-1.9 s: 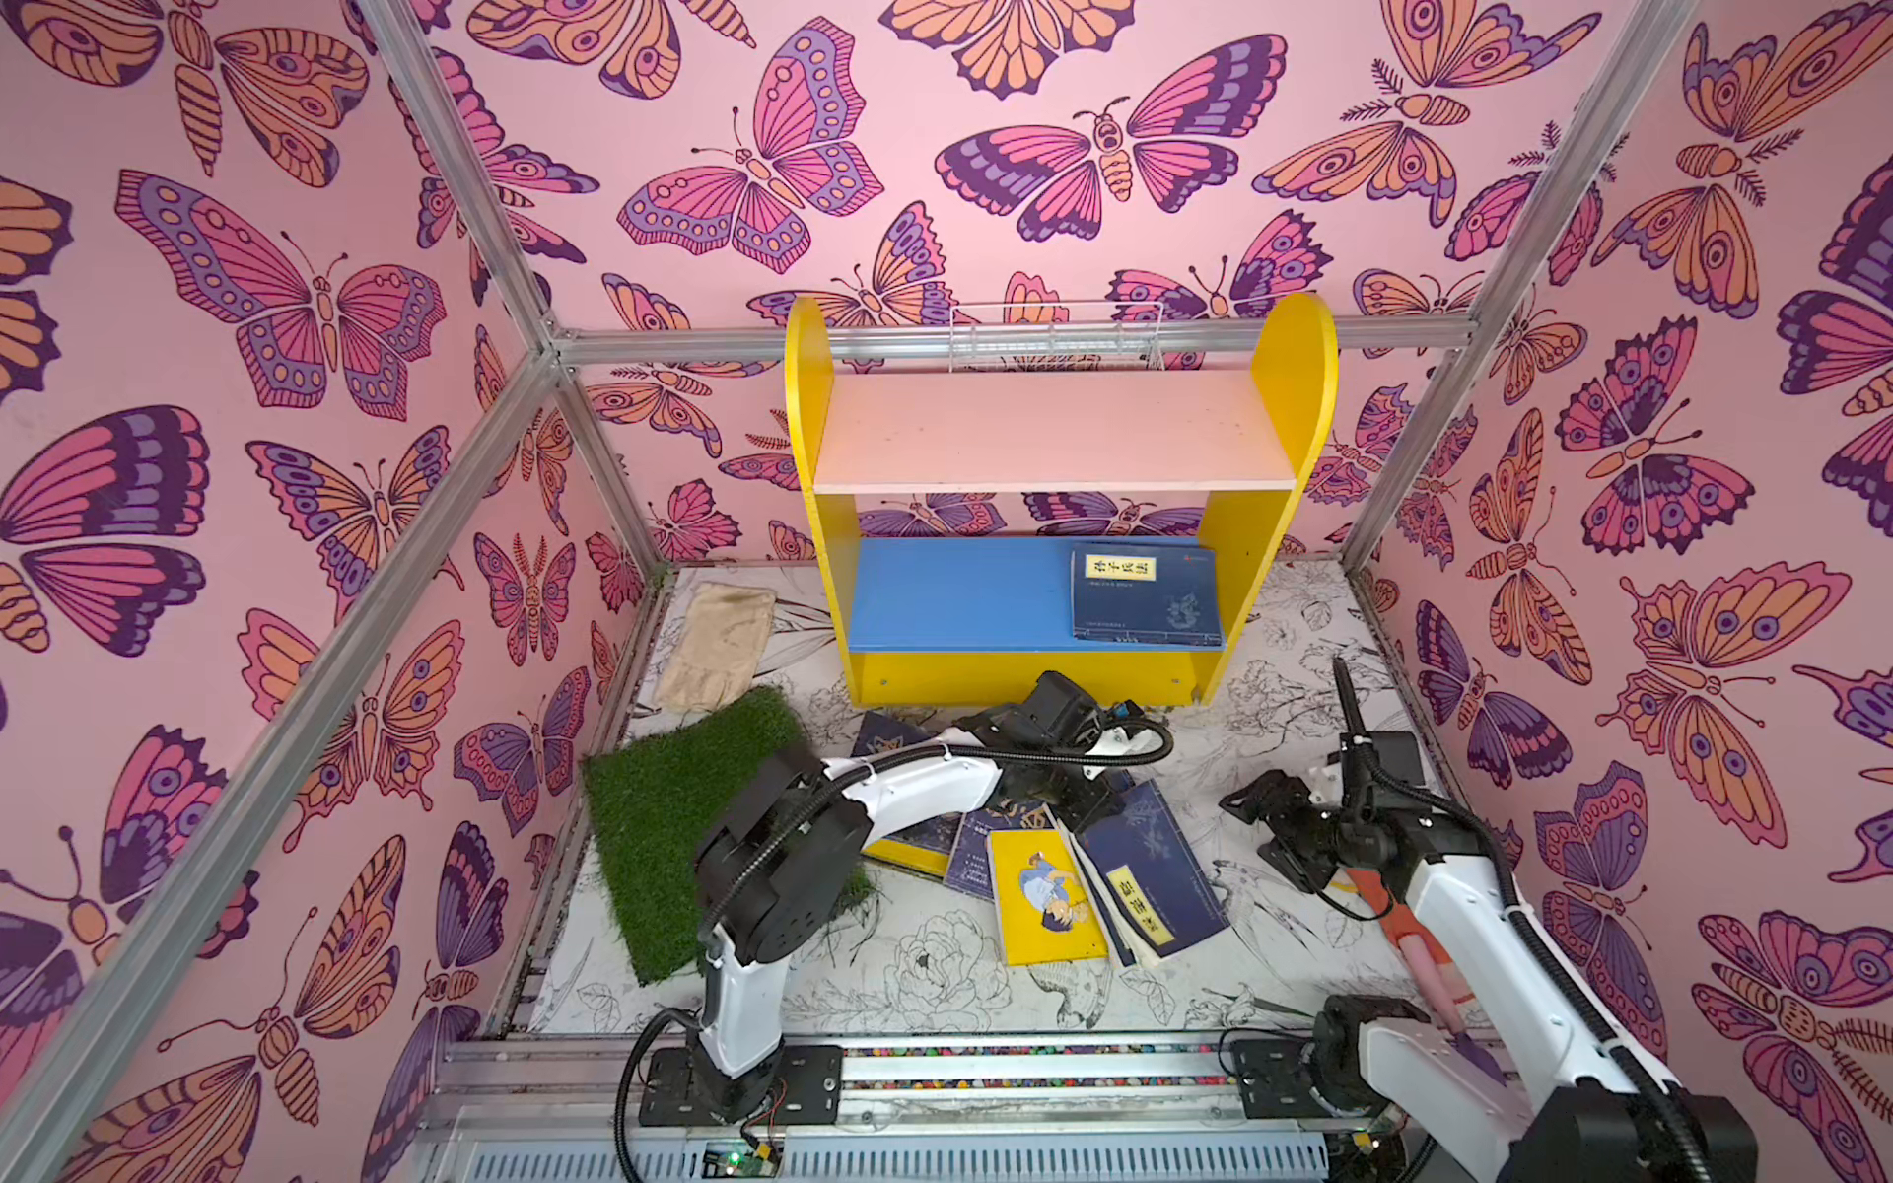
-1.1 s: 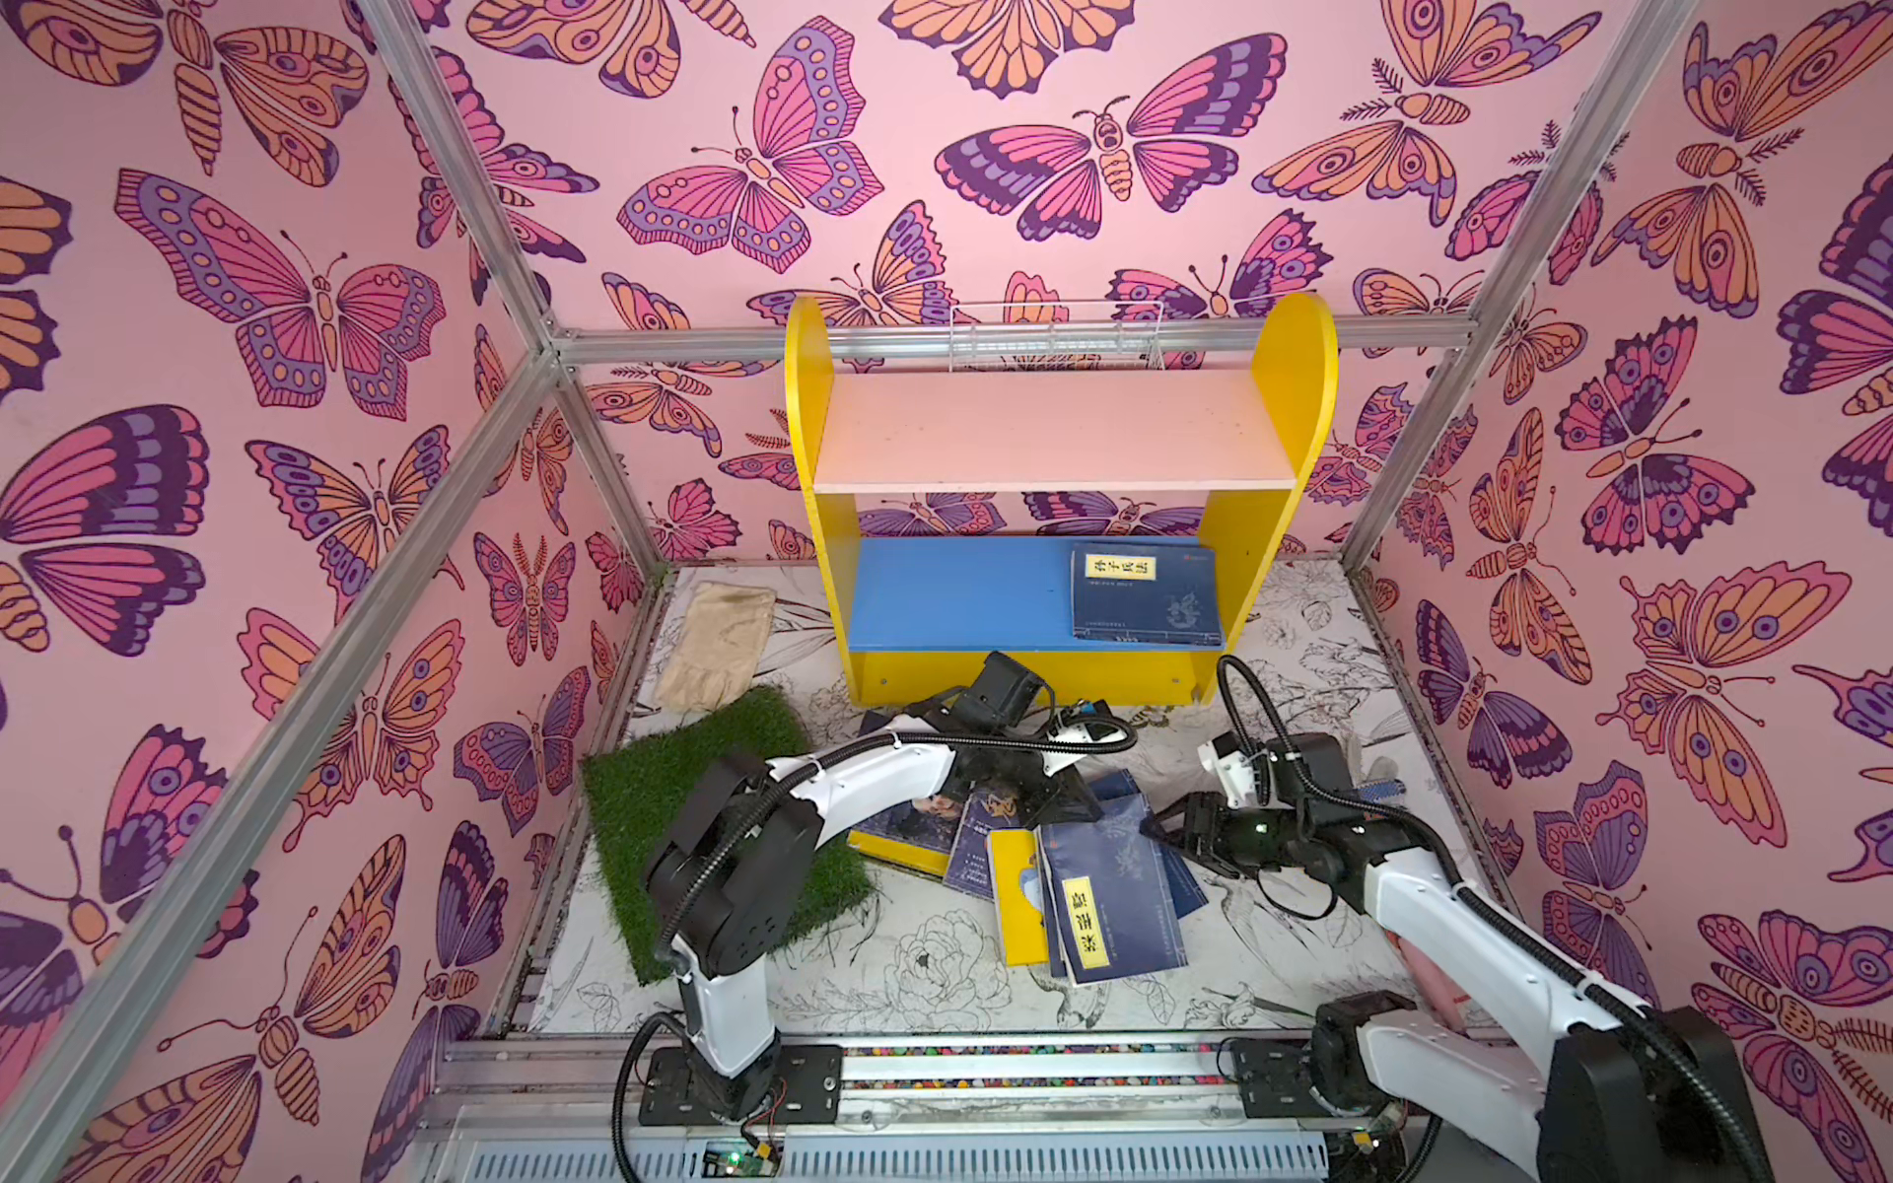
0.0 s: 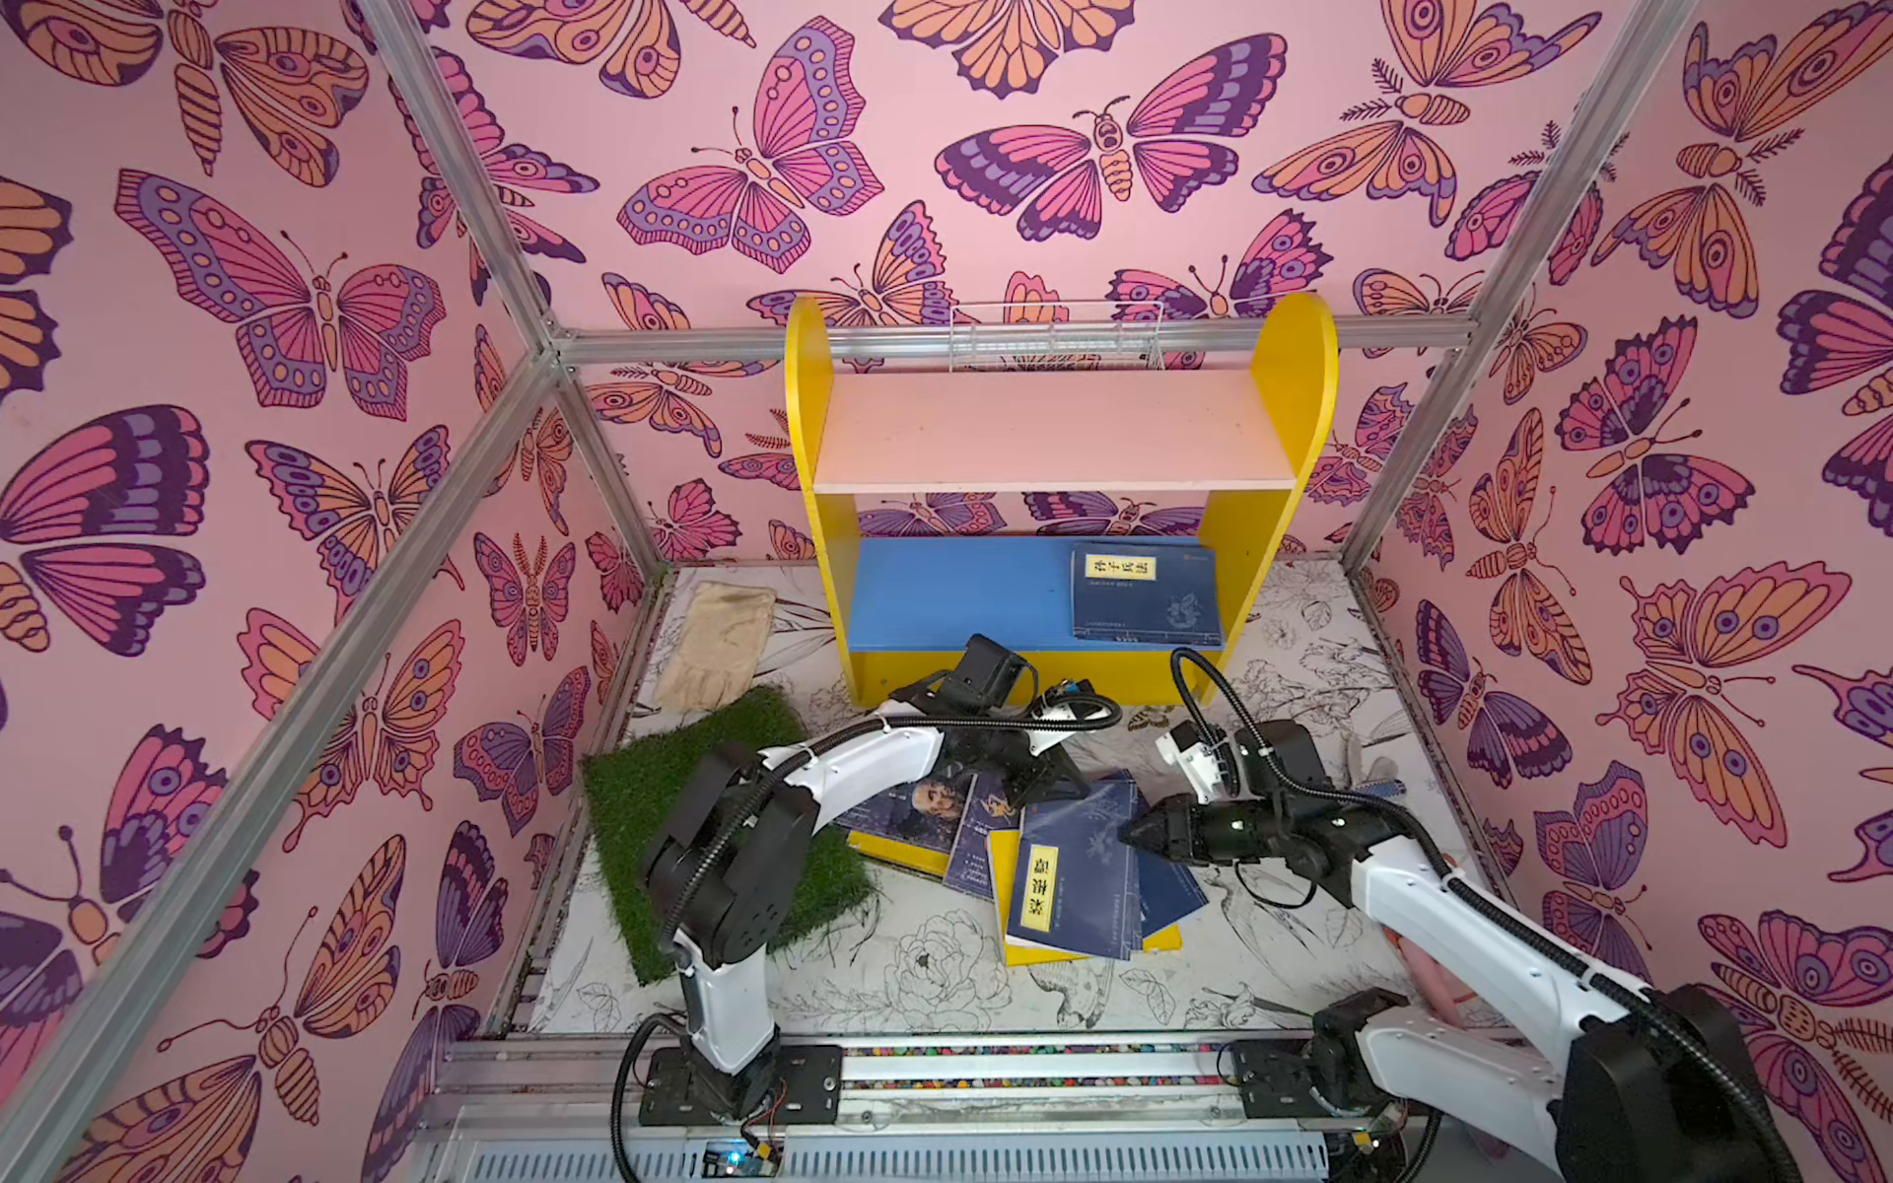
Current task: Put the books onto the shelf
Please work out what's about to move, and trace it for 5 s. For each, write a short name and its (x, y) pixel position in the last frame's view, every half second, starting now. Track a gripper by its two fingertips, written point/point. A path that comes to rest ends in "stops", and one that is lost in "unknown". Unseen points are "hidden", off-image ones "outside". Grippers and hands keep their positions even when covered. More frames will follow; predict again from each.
navy book with yellow label: (1077, 867) (1097, 834) (1123, 772) (1166, 673) (1171, 630) (1151, 622) (1145, 618) (1143, 616) (1146, 600) (1159, 571) (1157, 571)
robot's left gripper: (1087, 787)/(1090, 794) (1102, 752)/(1105, 759) (1036, 686)/(1076, 711) (1049, 712)/(1086, 713) (1104, 692)/(1127, 695) (1109, 688)/(1111, 688) (1093, 673)/(1094, 673) (1095, 675)/(1097, 675) (1045, 661)/(1082, 661) (993, 705)/(1040, 702) (984, 711)/(1034, 711)
robot's right gripper: (1117, 834)/(1126, 836) (1109, 819)/(1111, 819) (1149, 765)/(1151, 766) (1210, 667)/(1211, 668) (1186, 655)/(1187, 656) (1177, 660)/(1182, 665) (1173, 676)/(1181, 688) (1149, 667)/(1151, 670) (1143, 660)/(1144, 663) (1148, 612)/(1149, 614) (1131, 598)/(1132, 602)

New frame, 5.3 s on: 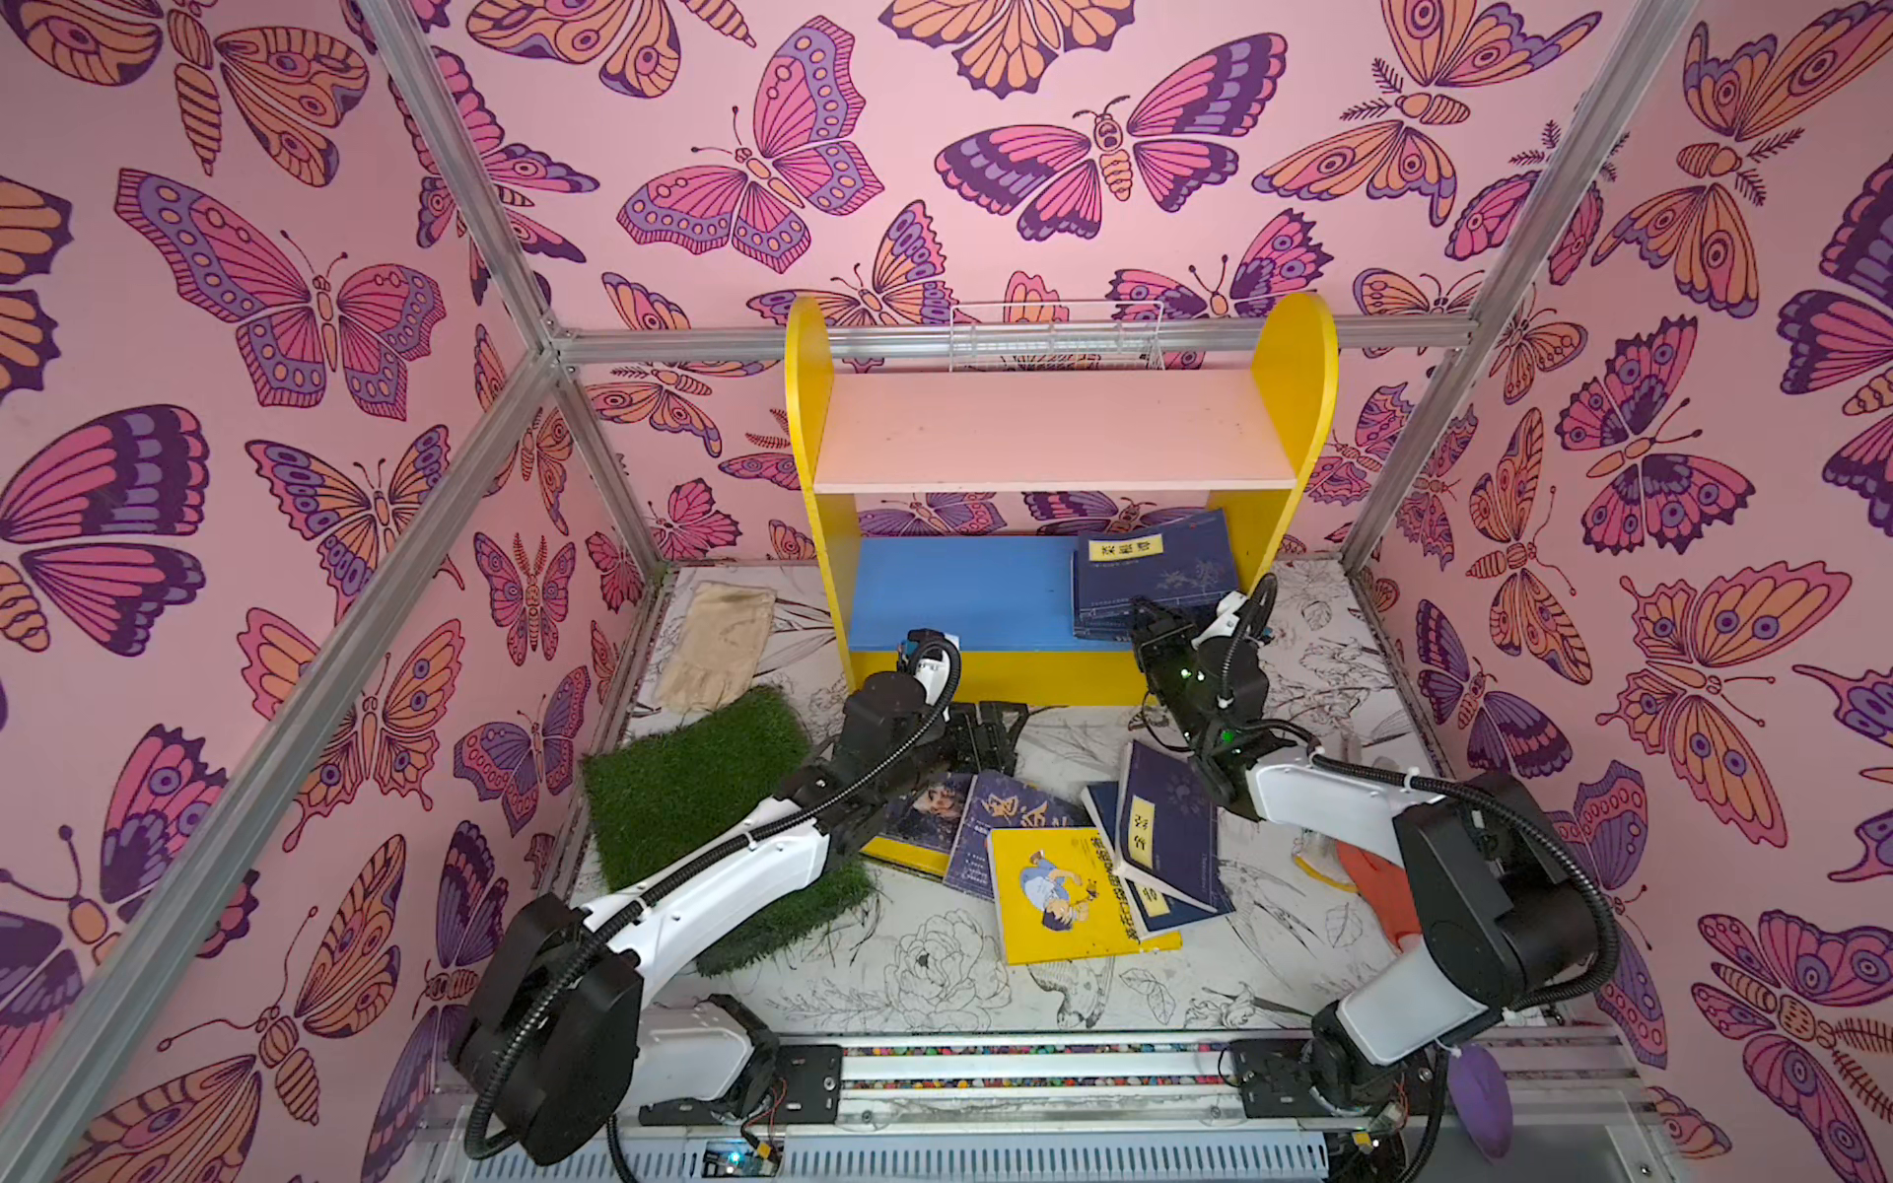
robot's left gripper: (976, 709)/(1026, 711) (973, 714)/(1023, 715) (973, 714)/(1023, 714) (973, 716)/(1023, 714) (990, 689)/(1041, 689) (1041, 610)/(1084, 610) (1061, 605)/(1093, 605) (1080, 605)/(1087, 605) (1089, 617)/(1093, 617) (1081, 612)/(1083, 612) (1032, 610)/(1068, 609)
robot's right gripper: (1136, 599)/(1137, 603) (1122, 605)/(1130, 632) (1116, 599)/(1129, 632) (1115, 604)/(1133, 636) (1148, 615)/(1167, 645) (1175, 662)/(1195, 684) (1187, 687)/(1210, 705) (1185, 693)/(1208, 711) (1186, 701)/(1209, 719) (1187, 706)/(1211, 724) (1210, 729)/(1237, 752)

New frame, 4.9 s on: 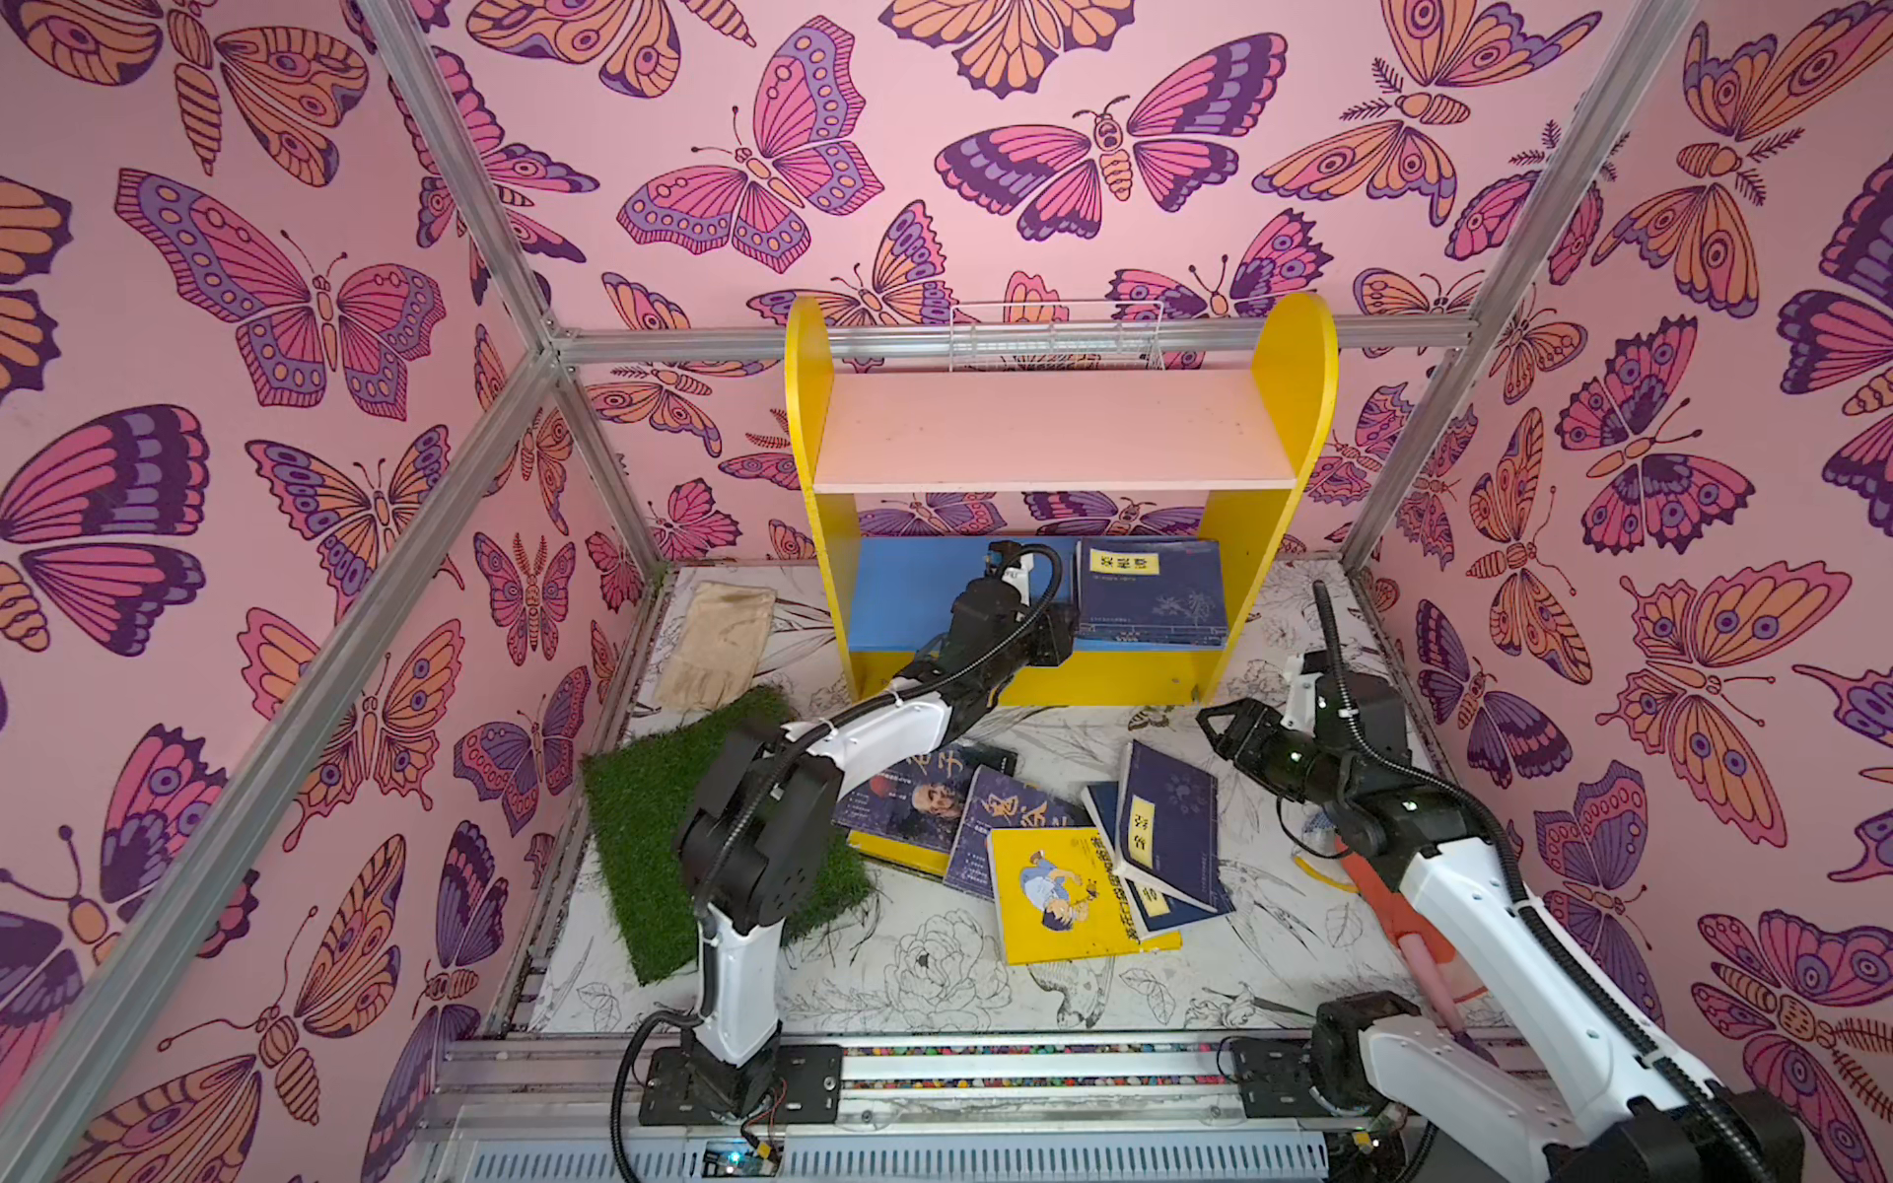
navy book with yellow label: (1156, 825) (1156, 825) (1150, 822) (1132, 803) (1120, 776) (1112, 763) (1108, 751) (1140, 707) (1167, 645) (1146, 640) (1134, 653)
blue book with yellow label: (1156, 858) (1156, 858) (1152, 856) (1134, 847) (1127, 843) (1115, 841) stops
robot's left gripper: (1048, 611)/(1081, 610) (1077, 719)/(1119, 729) (1097, 787)/(1138, 806) (1082, 784)/(1121, 799) (1093, 783)/(1103, 787) (1081, 775)/(1088, 777) (1083, 762)/(1088, 765) (1031, 734)/(1072, 741) (1084, 704)/(1113, 710) (1116, 691)/(1117, 691) (1091, 700)/(1093, 699)
robot's right gripper: (1201, 716)/(1228, 736) (1196, 826)/(1227, 851) (1170, 825)/(1199, 848) (1147, 812)/(1172, 831) (1147, 774)/(1158, 784) (1142, 782)/(1144, 783) (1124, 772)/(1127, 776) (1143, 728)/(1144, 729) (1182, 660)/(1183, 661) (1154, 663)/(1156, 664) (1189, 673)/(1194, 682)

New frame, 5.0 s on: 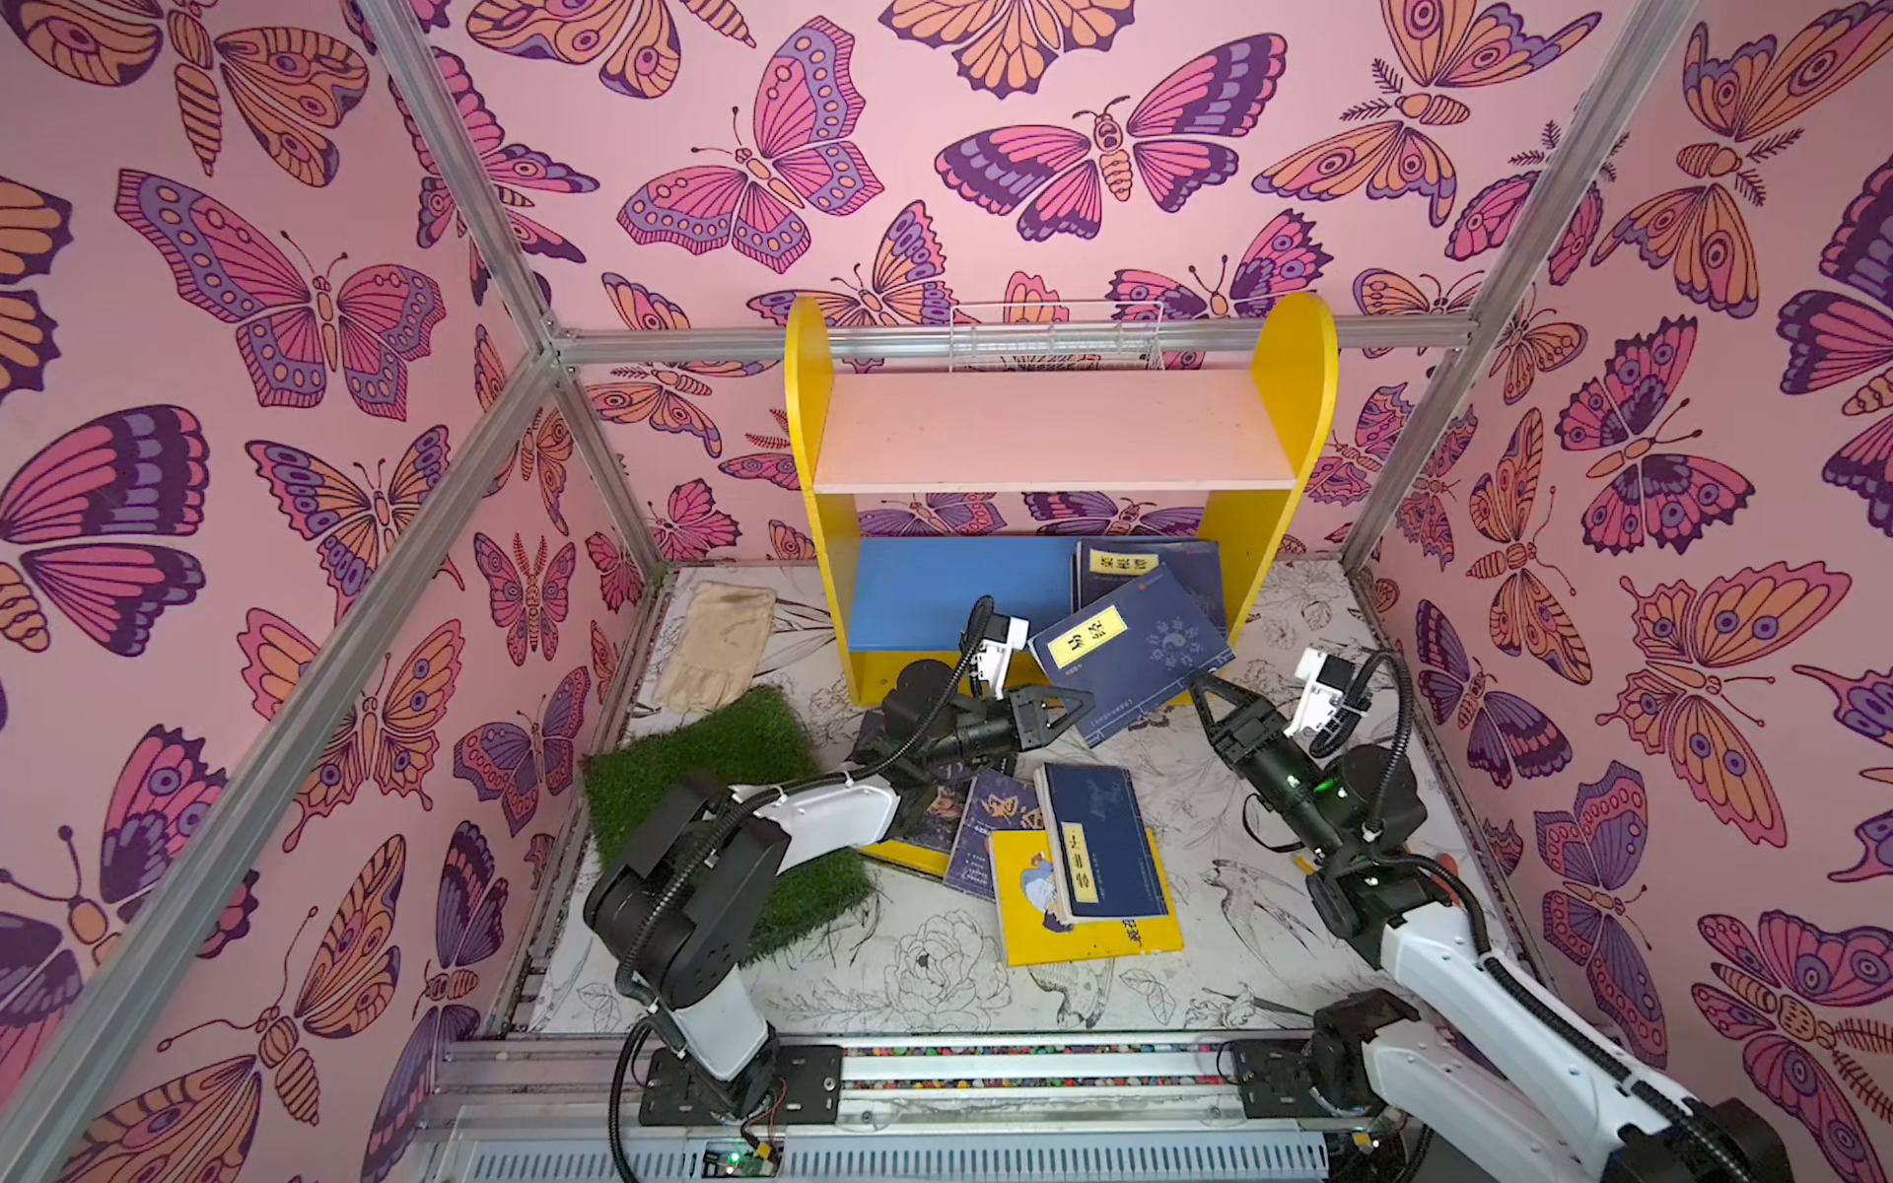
navy book with yellow label: (1133, 654) (1124, 660) (1120, 665) (1116, 671) (1120, 630) (1126, 583) (1140, 573) (1154, 568) (1154, 580) stops
robot's left gripper: (1092, 701)/(1094, 701) (1086, 707)/(1089, 707) (1081, 710)/(1083, 710) (1079, 719)/(1081, 719) (1066, 717)/(1082, 717) (990, 707)/(1027, 701) (980, 731)/(1018, 724) stops
robot's right gripper: (1190, 672)/(1195, 682) (1168, 688)/(1173, 697) (1160, 693)/(1165, 702) (1155, 696)/(1159, 704) (1153, 695)/(1154, 697) (1155, 614)/(1156, 616) (1161, 573)/(1162, 576) (1175, 577)/(1176, 580) (1169, 601)/(1170, 604) (1180, 588)/(1186, 616) (1167, 583)/(1173, 624)

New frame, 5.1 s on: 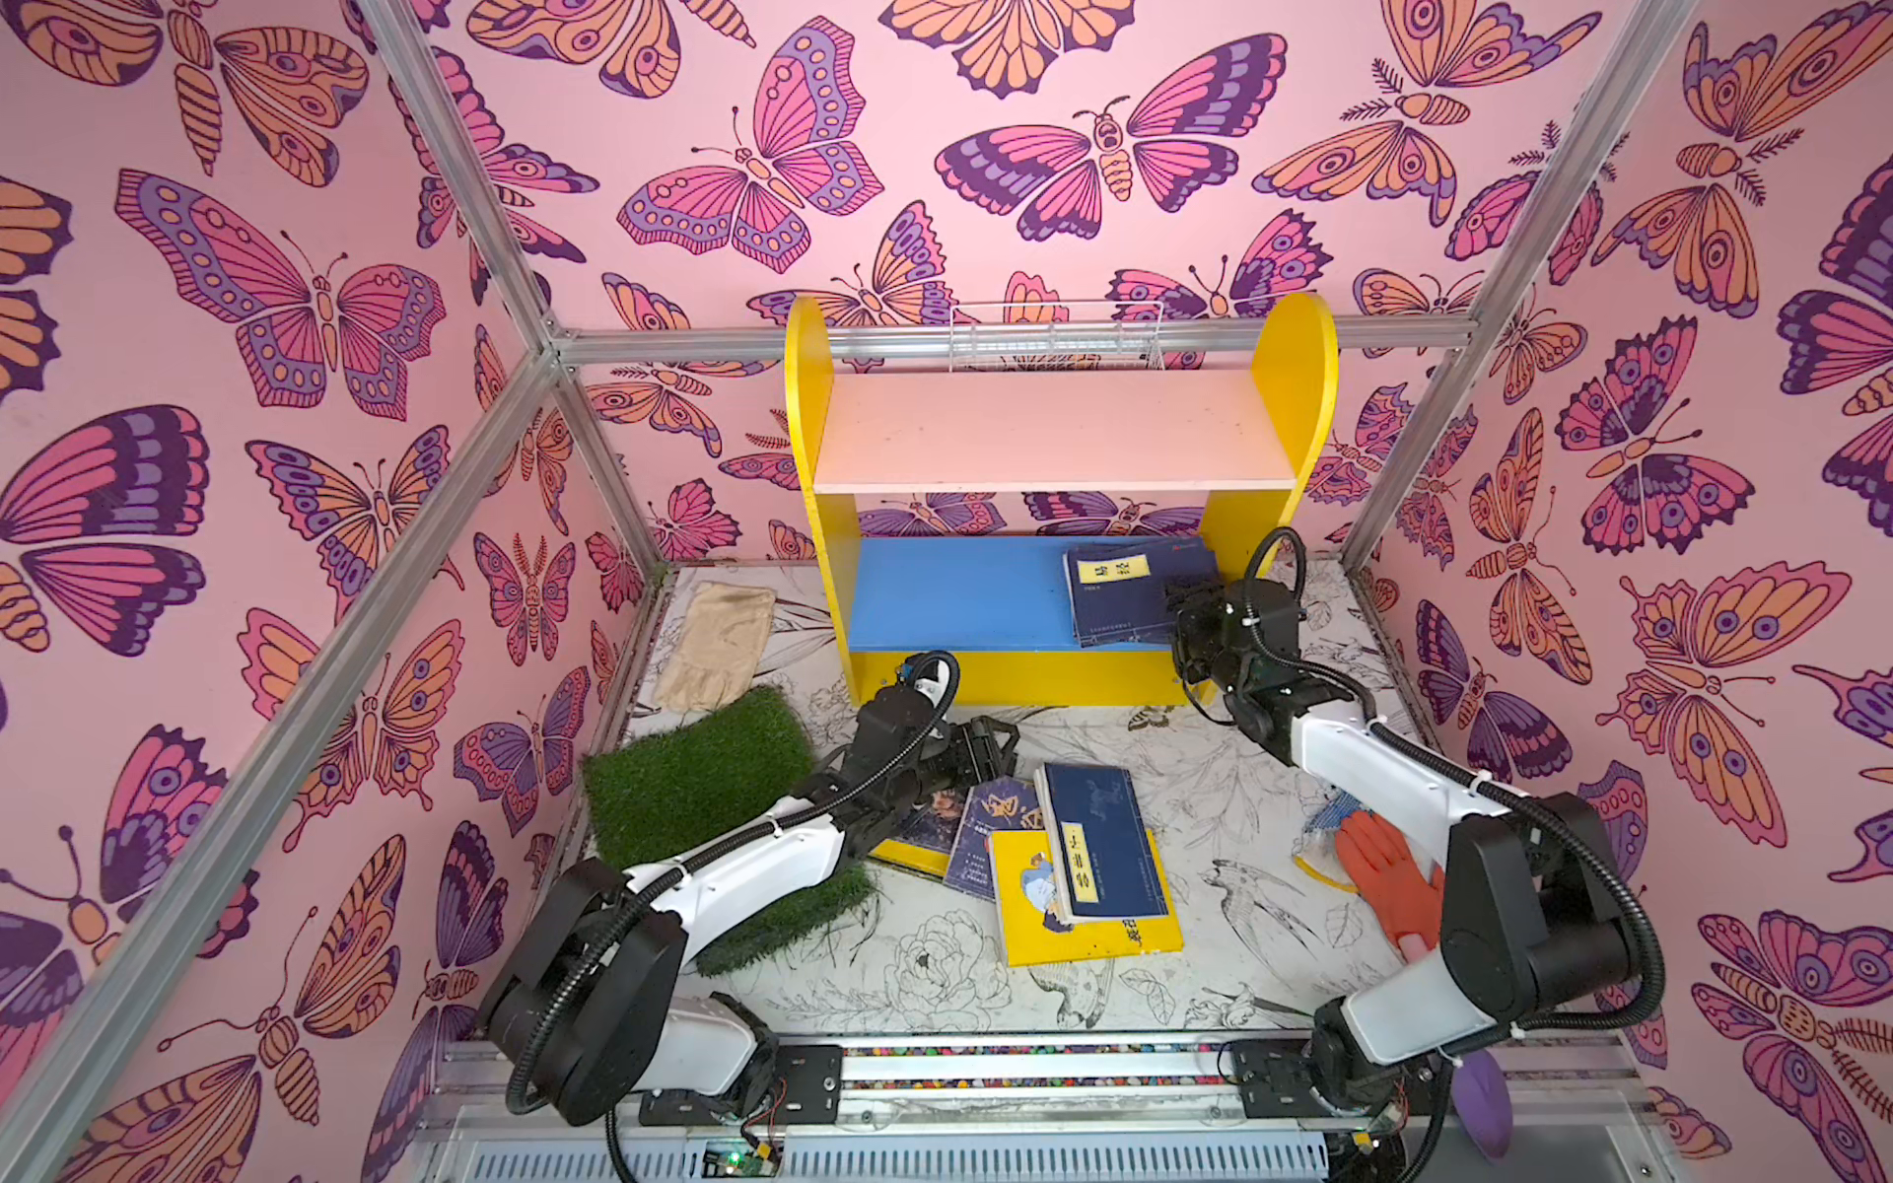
robot's left gripper: (979, 740)/(1017, 732) (979, 740)/(1018, 732) (1064, 697)/(1097, 693) (1097, 669)/(1114, 667) (1103, 646)/(1105, 646) (1097, 633)/(1098, 633) (1088, 639)/(1089, 638) (1035, 698)/(1039, 697) (1018, 787)/(1057, 792) (1029, 814)/(1060, 822) (1038, 816)/(1043, 817)
robot's right gripper: (1167, 583)/(1174, 625) (1172, 604)/(1189, 646) (1166, 602)/(1181, 642) (1167, 598)/(1180, 637) (1165, 600)/(1178, 638) (1163, 608)/(1176, 645) (1164, 623)/(1178, 660) (1146, 746)/(1177, 769) (1121, 802)/(1153, 818) (1094, 804)/(1124, 815) (1096, 792)/(1117, 798)

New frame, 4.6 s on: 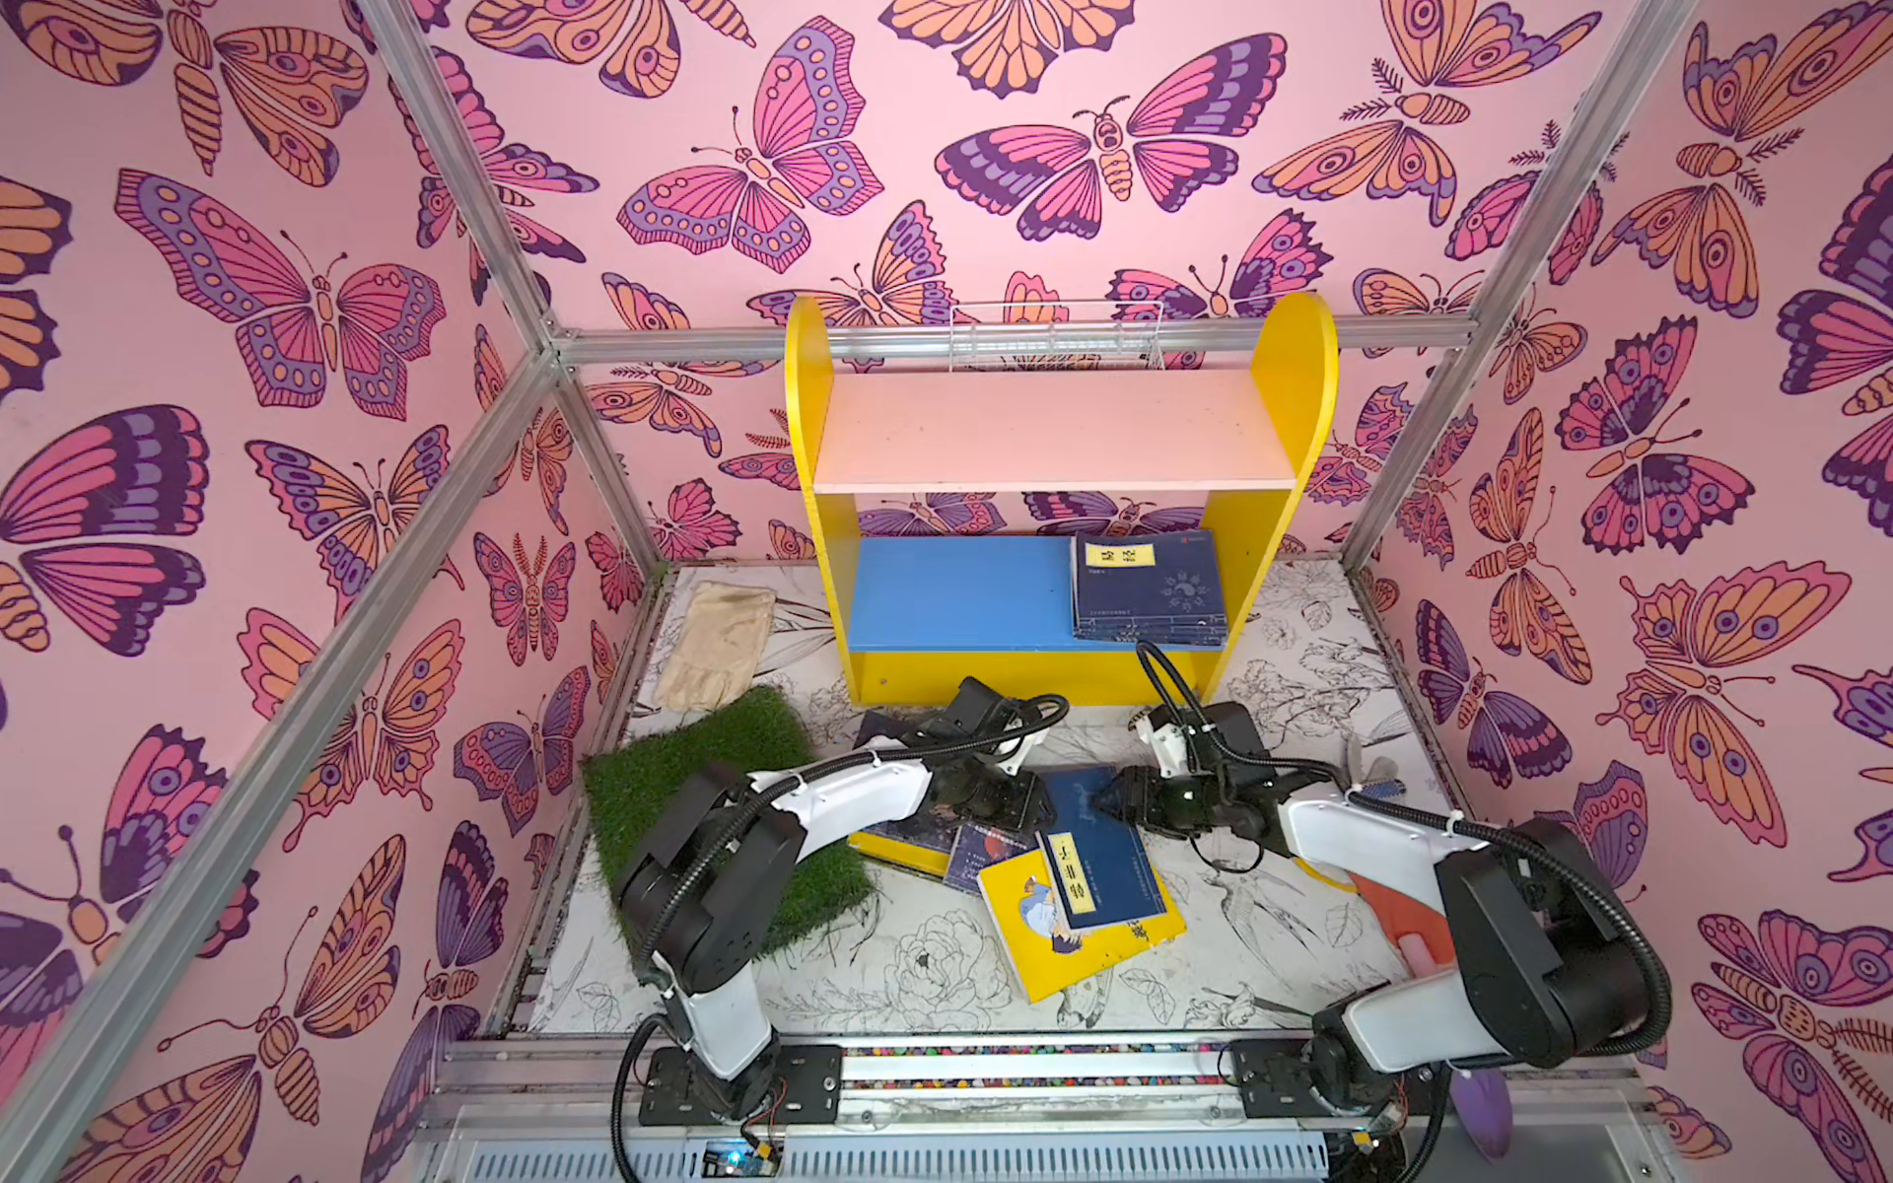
blue book with yellow label: (1094, 846) (1087, 836) (1084, 824) (1088, 771) (1127, 672) (1133, 643) (1109, 645) stops
robot's left gripper: (1034, 816)/(1055, 821) (1037, 813)/(1041, 814) (1029, 790)/(1033, 792) (1018, 731)/(1059, 751) (1035, 702)/(1080, 713) (1086, 710)/(1114, 713) (1073, 693)/(1075, 692) (1069, 700)/(1072, 700) stops
robot's right gripper: (1091, 803)/(1120, 812) (1095, 786)/(1114, 791) (1083, 788)/(1087, 788) (1094, 751)/(1096, 751) (1143, 650)/(1145, 651) (1149, 628)/(1150, 629) (1155, 676)/(1167, 685) (1140, 705)/(1152, 711) (1136, 701)/(1139, 702) stops

